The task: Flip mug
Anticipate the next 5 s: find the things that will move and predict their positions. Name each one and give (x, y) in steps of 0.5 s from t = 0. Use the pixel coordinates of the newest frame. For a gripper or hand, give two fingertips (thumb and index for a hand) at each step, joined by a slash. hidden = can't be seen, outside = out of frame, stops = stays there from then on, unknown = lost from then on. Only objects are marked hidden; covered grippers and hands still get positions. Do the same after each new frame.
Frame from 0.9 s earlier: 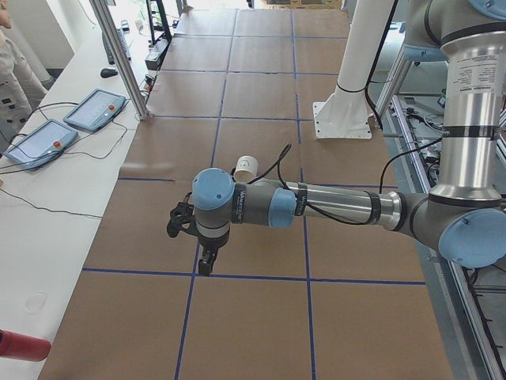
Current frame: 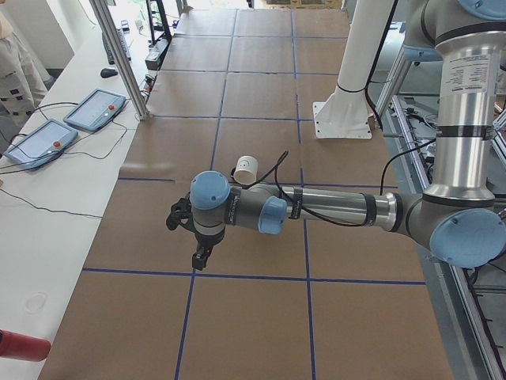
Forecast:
white mug with black handle: (246, 169) hidden hidden (246, 169) (246, 169) (245, 163) (243, 155) (239, 143) (231, 129) (229, 119) (238, 116)
black robot gripper: (198, 269)/(201, 260) (216, 237)/(219, 227) (235, 206)/(237, 195) (245, 189)/(246, 179) (245, 177)/(245, 169) (245, 166)/(245, 160) (244, 156)/(244, 151) (240, 143)/(240, 139) (232, 127)/(232, 124) (229, 116)/(229, 113) (238, 111)/(238, 108)
human hand on the left: outside outside outside outside (21, 55)/(19, 61) (22, 54)/(20, 59) (23, 52)/(21, 57) (24, 50)/(21, 54) (23, 47)/(21, 52) stops

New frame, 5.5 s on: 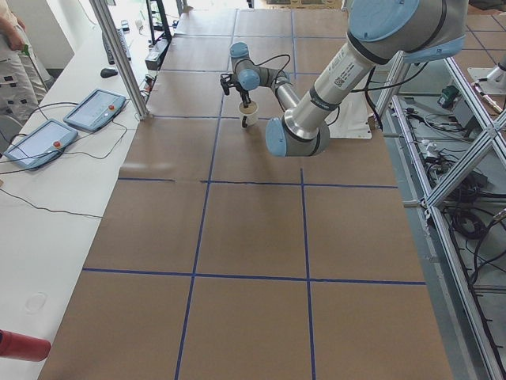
black robot gripper: (247, 107)/(247, 104) (245, 109)/(245, 104) (240, 112)/(240, 105) (225, 168)/(226, 159) (209, 233)/(211, 224) (210, 262)/(212, 253) (220, 273)/(222, 263) (230, 284)/(231, 274) stops
human hand on the left: (24, 44)/(21, 50) (19, 48)/(16, 54) (12, 53)/(9, 59) (10, 54)/(7, 59) (10, 54)/(7, 59) (10, 54)/(7, 60) (11, 54)/(8, 60) (12, 55)/(9, 60) (18, 53)/(15, 59) (23, 52)/(21, 57) (28, 51)/(25, 56)

